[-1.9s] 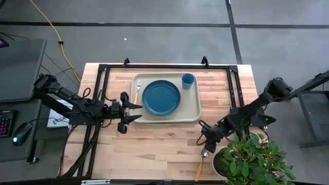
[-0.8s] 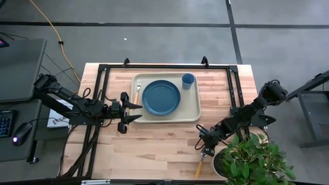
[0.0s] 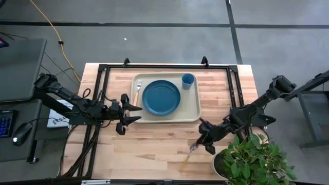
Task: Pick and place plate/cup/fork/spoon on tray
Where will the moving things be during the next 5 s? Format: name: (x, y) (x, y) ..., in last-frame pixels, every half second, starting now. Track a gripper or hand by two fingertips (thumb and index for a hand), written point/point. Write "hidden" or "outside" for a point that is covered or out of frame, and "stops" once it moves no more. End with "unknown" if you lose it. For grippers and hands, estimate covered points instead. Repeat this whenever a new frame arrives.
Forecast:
spoon with orange handle: (188, 157) (169, 133) (157, 115) (157, 113) (156, 112) (156, 110) (157, 109) (150, 103) (139, 94) (135, 92) (134, 91)
robot's left gripper: (142, 109)/(141, 117) (144, 110)/(144, 117) (153, 112)/(153, 119) (153, 114)/(153, 119) (153, 114)/(153, 119) (153, 114)/(153, 114) (153, 113)/(153, 113) (150, 108)/(150, 108) (138, 97)/(138, 97) (136, 95)/(136, 95) (136, 94)/(136, 94)
robot's right gripper: (197, 143)/(197, 143) (183, 120)/(183, 120) (169, 107)/(169, 107) (167, 104)/(167, 104) (166, 104)/(166, 104) (166, 104)/(166, 104) (168, 103)/(169, 99) (184, 103)/(187, 95) (203, 101)/(206, 93) (203, 102)/(205, 94) (200, 104)/(202, 96)

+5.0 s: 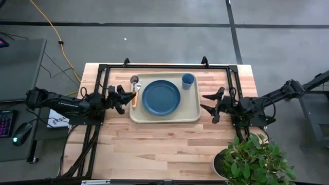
spoon with orange handle: (134, 91) (134, 90) (137, 92) (138, 95) (138, 97) (140, 97) stops
robot's left gripper: (136, 94)/(136, 94) (136, 93)/(136, 93) (137, 94)/(137, 94) (138, 97)/(138, 97) (139, 100)/(139, 100) (141, 101)/(141, 101) (140, 99)/(142, 99) (140, 99)/(143, 99) (140, 98)/(142, 98) (141, 94)/(143, 95) (140, 89)/(141, 89)

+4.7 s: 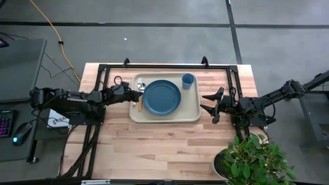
robot's left gripper: (141, 93)/(143, 93) (138, 86)/(139, 86) (137, 88)/(137, 89) (136, 103)/(136, 103) (133, 107)/(133, 107) (125, 105)/(125, 105) (121, 104)/(121, 104) (116, 100)/(116, 100) (120, 102)/(120, 102) stops

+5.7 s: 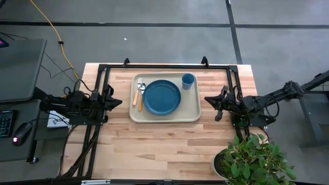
robot's left gripper: (122, 102)/(122, 102) (124, 104)/(124, 104) (124, 103)/(124, 103) (122, 101)/(122, 101) (119, 99)/(119, 99) (125, 102)/(125, 102) (129, 109)/(129, 109) stops
robot's right gripper: (204, 98)/(204, 98) (207, 98)/(207, 98) (207, 102)/(207, 102) (206, 102)/(206, 102) (206, 103)/(206, 103) (206, 103)/(206, 103) (206, 104)/(206, 104) (207, 103)/(207, 103) (210, 108)/(210, 108) (213, 111)/(213, 111) (209, 117)/(209, 117)

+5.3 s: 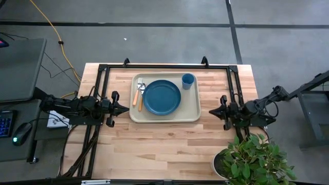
human hand: outside outside outside outside outside outside outside outside (0, 180)/(2, 173) (9, 135)/(20, 126) (10, 136)/(20, 128)
robot's right gripper: (209, 112)/(209, 112) (208, 104)/(208, 104) (207, 101)/(207, 101) (206, 103)/(206, 103) stops

